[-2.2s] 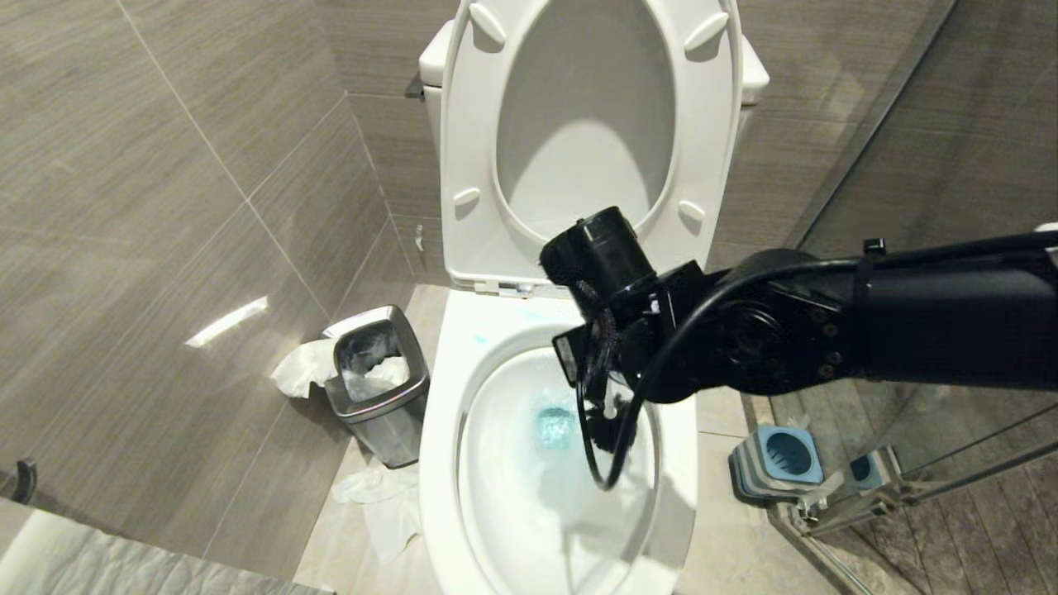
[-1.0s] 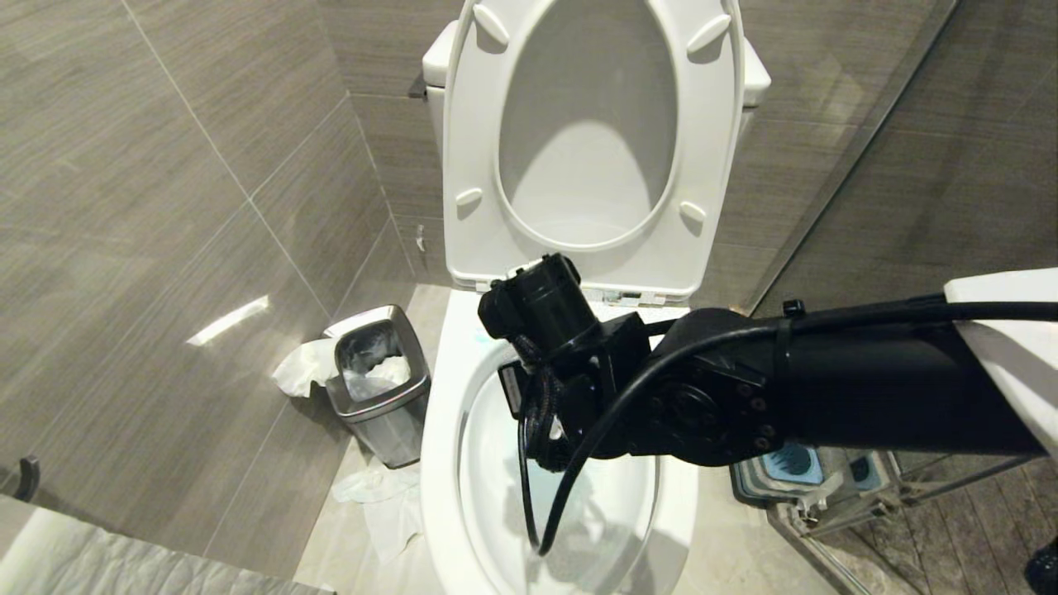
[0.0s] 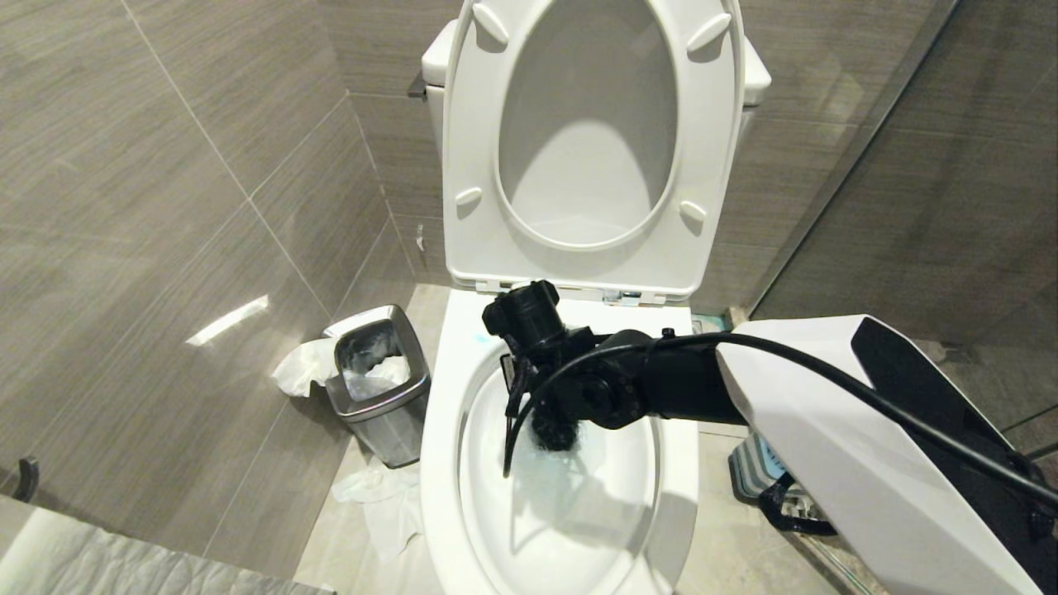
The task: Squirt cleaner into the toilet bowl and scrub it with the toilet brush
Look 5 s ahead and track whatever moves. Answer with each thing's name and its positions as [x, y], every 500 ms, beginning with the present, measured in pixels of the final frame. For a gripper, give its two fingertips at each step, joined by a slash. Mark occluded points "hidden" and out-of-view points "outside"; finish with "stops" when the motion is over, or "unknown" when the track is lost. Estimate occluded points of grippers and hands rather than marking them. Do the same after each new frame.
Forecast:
toilet brush with white handle and black bristles: [547, 390] [555, 373] [564, 355] [582, 290] [600, 225] [645, 201] [658, 200] [643, 288] [627, 261] [626, 249] [627, 259]
robot's right gripper: [538, 349]/[548, 346] [559, 287]/[571, 285] [554, 315]/[565, 313] [549, 331]/[560, 329] [595, 203]/[610, 203] [673, 124]/[690, 126] [668, 141]/[685, 142] [645, 244]/[661, 244] [631, 197]/[647, 198] [626, 209]/[643, 210] [625, 232]/[641, 233]

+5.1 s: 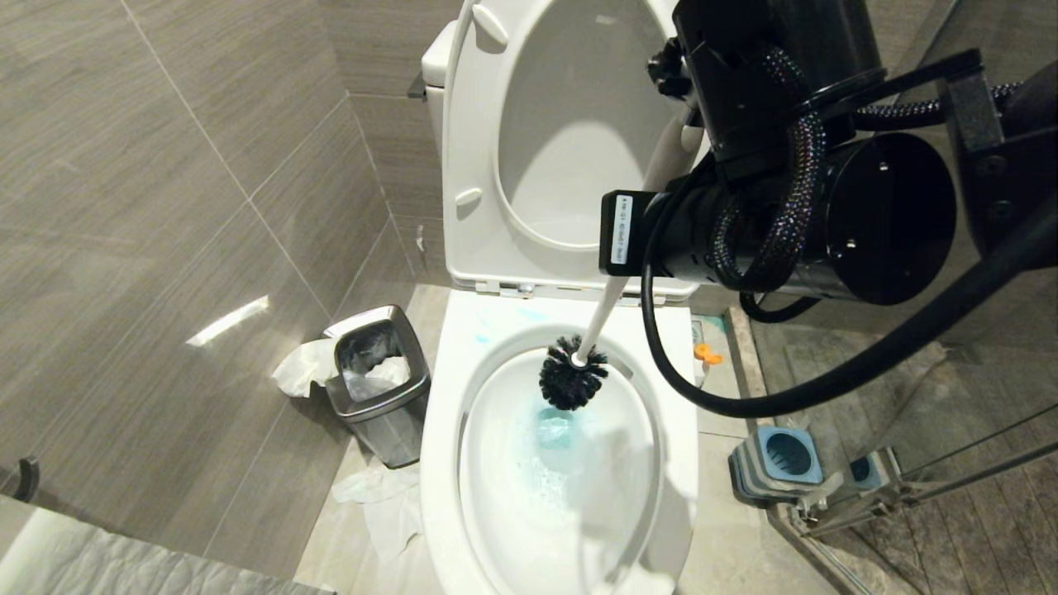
toilet brush with white handle and black bristles: [627, 261] [649, 244] [720, 221] [818, 202] [921, 252] [941, 298] [896, 355] [874, 369] [853, 382] [850, 386] [848, 393]
robot's right gripper: [624, 231]/[640, 232] [637, 217]/[653, 219] [712, 186]/[729, 190] [812, 169]/[830, 174] [930, 214]/[948, 219] [945, 263]/[961, 267] [909, 321]/[923, 325] [875, 345]/[886, 349] [859, 352]/[870, 355] [857, 358]/[868, 361] [855, 374]/[866, 377]

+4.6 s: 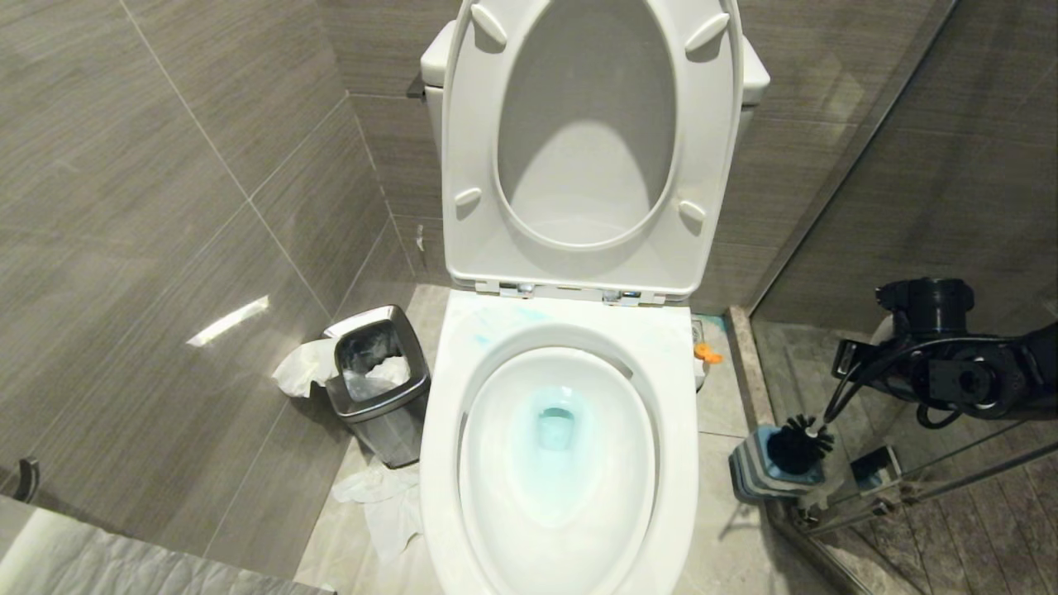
robot's right gripper: [857, 359]/[868, 362] [855, 377]/[866, 379] [855, 377]/[866, 380] [854, 378]/[865, 381] [854, 386]/[866, 389] [850, 393]/[875, 397] [837, 395]/[896, 404] [844, 412]/[917, 418] [886, 392]/[924, 388] [932, 320]/[934, 320] [997, 321]/[999, 321]

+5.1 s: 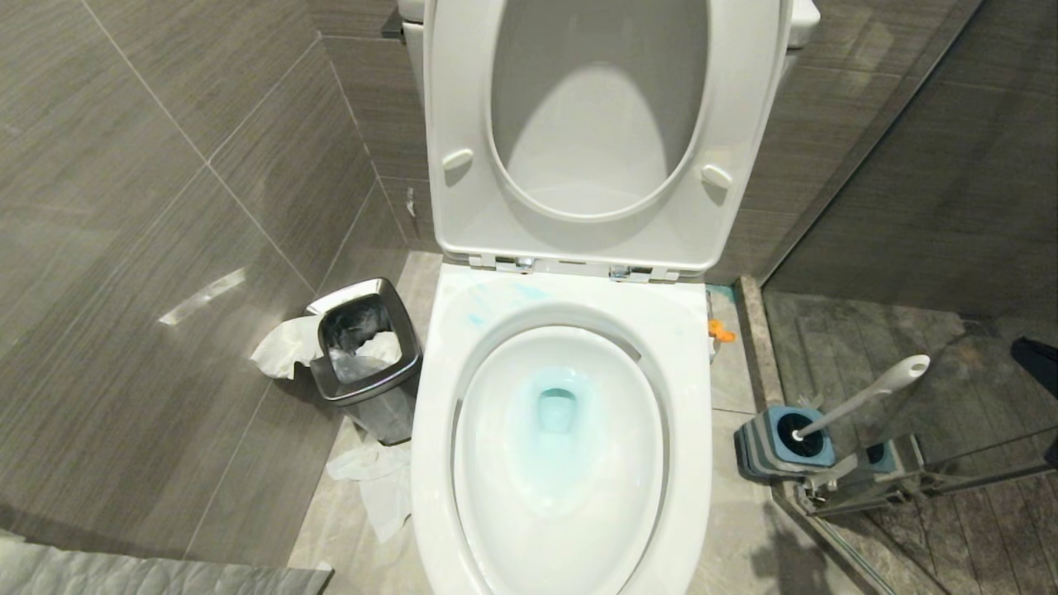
toilet brush with white handle and black bristles: [855, 403] [855, 403] [855, 403] [855, 403] [855, 403] [855, 403] [855, 403] [855, 403] [863, 398] [871, 393] [900, 382]
robot's right gripper: [1019, 340]/[1021, 339] outside outside outside outside stops

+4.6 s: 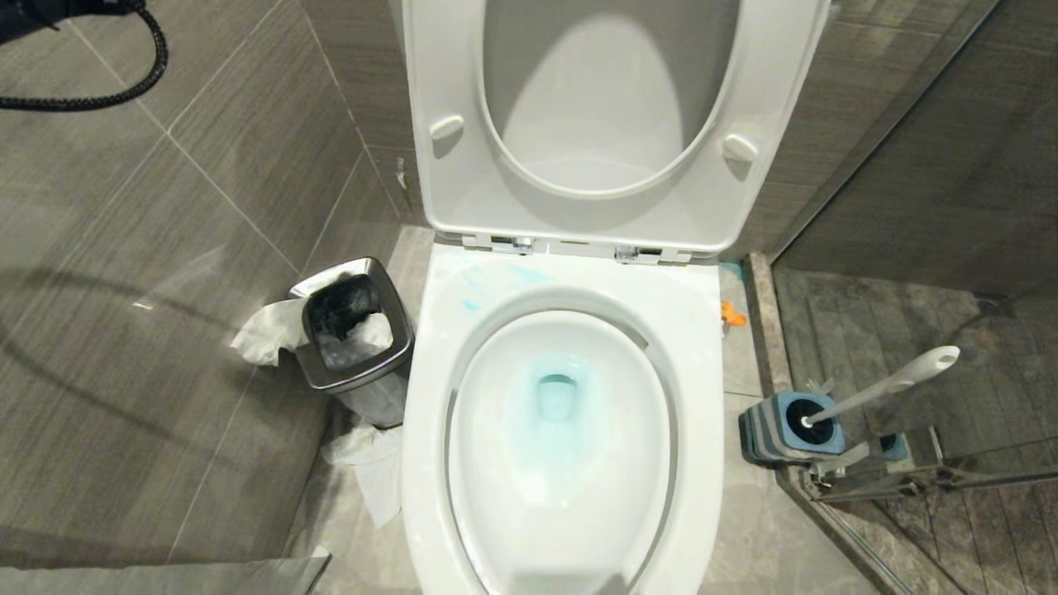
toilet brush with white handle and black bristles: [873, 392] [907, 380] [940, 370] [956, 366] [969, 364] stops

